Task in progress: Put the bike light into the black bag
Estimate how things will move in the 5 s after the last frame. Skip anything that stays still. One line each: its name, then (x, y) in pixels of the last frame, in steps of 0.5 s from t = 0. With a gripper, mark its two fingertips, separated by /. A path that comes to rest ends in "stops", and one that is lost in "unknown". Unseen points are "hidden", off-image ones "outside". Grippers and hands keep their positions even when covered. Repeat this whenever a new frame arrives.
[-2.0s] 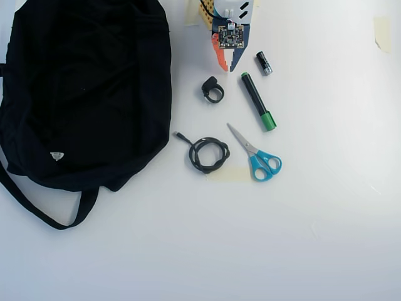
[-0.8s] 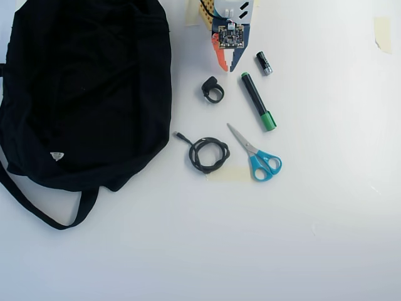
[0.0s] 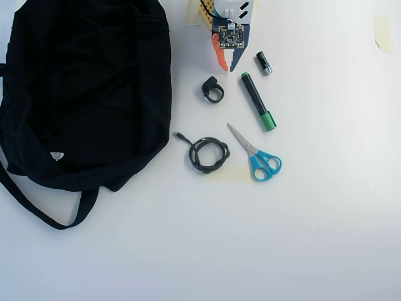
orange and blue gripper: (227, 71)/(231, 71) (231, 73)/(236, 73) (252, 91)/(258, 91) (266, 131)/(274, 132) (261, 166)/(269, 168) (256, 166)/(263, 167) (249, 148)/(256, 149) (238, 116)/(243, 117) (237, 85)/(243, 85) (236, 73)/(243, 73) (223, 71)/(234, 72)

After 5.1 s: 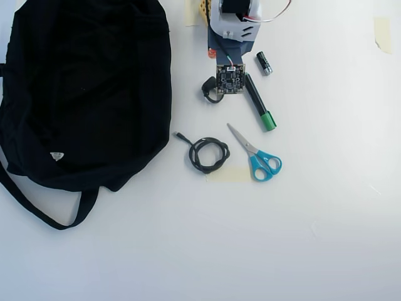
black bike light with strap: (213, 90) (213, 90) (213, 90) (213, 90) (214, 90) (214, 90) (215, 91) (216, 91) (218, 95) (223, 88) (232, 78)
orange and blue gripper: (219, 71)/(232, 72) (211, 77)/(228, 78) (203, 82)/(223, 84) (195, 88)/(219, 90) (196, 91)/(219, 93) (197, 93)/(218, 96) (201, 93)/(219, 96) (208, 93)/(219, 95) (211, 97)/(221, 99) (215, 91)/(225, 93) (223, 84)/(234, 84)

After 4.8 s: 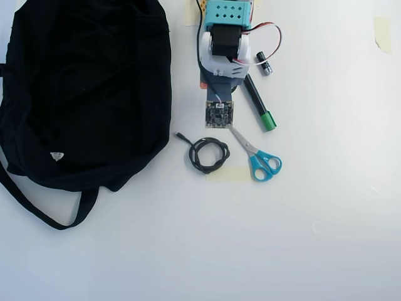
black bike light with strap: (226, 82) (241, 71) (244, 51) (214, 40) (162, 36) (110, 31) (76, 34) (83, 68) stops
orange and blue gripper: (217, 86)/(229, 87) (231, 81)/(243, 80) (236, 62)/(249, 58) (206, 48)/(217, 44) (151, 37)/(160, 36) (96, 27)/(103, 28) (71, 23)/(76, 31) outside (190, 13)/(195, 15) (203, 48)/(208, 49) (211, 69)/(215, 70)

